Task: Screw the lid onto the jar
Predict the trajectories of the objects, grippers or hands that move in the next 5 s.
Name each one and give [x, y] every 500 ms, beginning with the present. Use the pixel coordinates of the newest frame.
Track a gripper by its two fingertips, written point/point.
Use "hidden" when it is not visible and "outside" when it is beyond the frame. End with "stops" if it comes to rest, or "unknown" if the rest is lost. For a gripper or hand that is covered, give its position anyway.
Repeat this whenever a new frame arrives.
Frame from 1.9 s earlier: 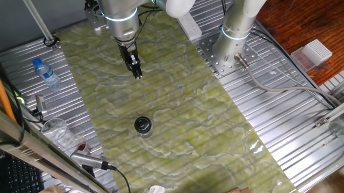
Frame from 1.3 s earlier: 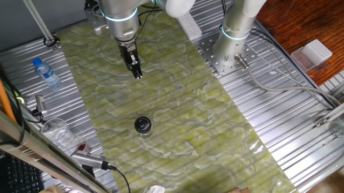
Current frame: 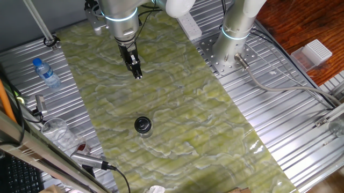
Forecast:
gripper: [137, 78]/[127, 60] [137, 78]/[127, 61] [136, 74]/[130, 65] [133, 70]/[132, 69] stops

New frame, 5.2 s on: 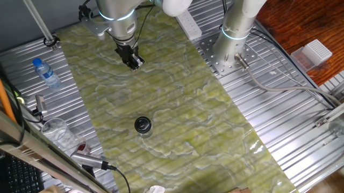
gripper: [133, 70]/[133, 70] [133, 70]/[133, 70] [133, 70]/[133, 70] [133, 70]/[133, 70] [132, 70]/[132, 70] [133, 70]/[133, 70] [133, 69]/[133, 69] [133, 69]/[133, 69] [132, 69]/[132, 69] [129, 75]/[129, 75] [130, 87]/[130, 87]

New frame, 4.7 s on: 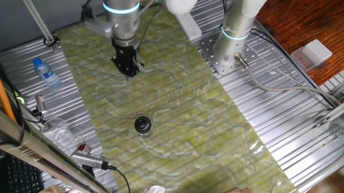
gripper: [129, 81]/[129, 81] [133, 89]/[129, 88] [137, 94]/[131, 93] [144, 100]/[130, 97] [150, 105]/[130, 102] [149, 109]/[130, 105] [150, 108]/[130, 105] [150, 108]/[130, 105] [151, 110]/[129, 108] [153, 115]/[128, 113] [154, 119]/[129, 117]

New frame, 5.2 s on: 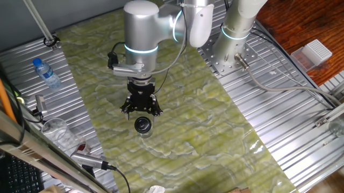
gripper: [154, 121]/[129, 119] [154, 122]/[129, 120] [155, 123]/[130, 121] [153, 126]/[132, 124] [151, 127]/[135, 126] [151, 127]/[135, 125] [152, 126]/[136, 124] [151, 126]/[136, 123] stops

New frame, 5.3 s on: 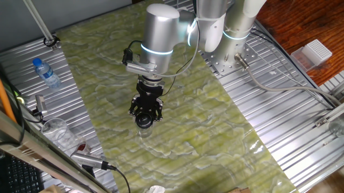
gripper: [152, 125]/[136, 121] [151, 126]/[136, 122] [152, 125]/[133, 120] [154, 125]/[131, 118] [153, 124]/[129, 116] [152, 123]/[128, 115] [150, 125]/[126, 116] [149, 125]/[125, 117] [149, 126]/[125, 119] stops

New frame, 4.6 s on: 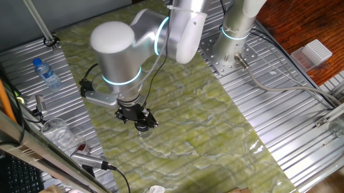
gripper: [150, 128]/[126, 121] [150, 128]/[126, 122] [152, 127]/[128, 121] [154, 127]/[129, 122] [156, 126]/[132, 121] [159, 125]/[134, 121] [159, 125]/[134, 122] [159, 125]/[134, 121] [156, 124]/[136, 121] [154, 125]/[135, 122] [153, 126]/[134, 123]

